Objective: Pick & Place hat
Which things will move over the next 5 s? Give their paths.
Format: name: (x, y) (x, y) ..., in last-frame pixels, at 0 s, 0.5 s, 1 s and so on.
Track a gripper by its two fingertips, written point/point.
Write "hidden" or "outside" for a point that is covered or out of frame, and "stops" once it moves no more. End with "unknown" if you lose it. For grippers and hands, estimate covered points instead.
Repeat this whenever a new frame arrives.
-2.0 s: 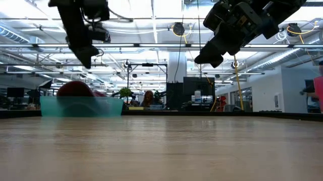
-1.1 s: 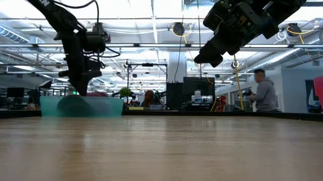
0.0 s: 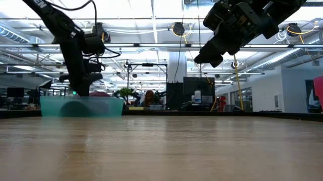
robot's left gripper: (87, 101)/(88, 101) (107, 67)/(107, 67) (128, 40)/(128, 40) (98, 52)/(98, 52) (87, 62)/(87, 62) (88, 66)/(88, 65) (85, 65)/(85, 65) (80, 61)/(80, 61) (77, 53)/(77, 53) stops
robot's right gripper: (204, 51)/(200, 57) (204, 51)/(200, 58) (201, 43)/(199, 50) (226, 35)/(221, 41) (243, 54)/(240, 59) (244, 64)/(241, 68) (244, 63)/(242, 67) (248, 57)/(247, 57) (250, 51)/(250, 51) stops

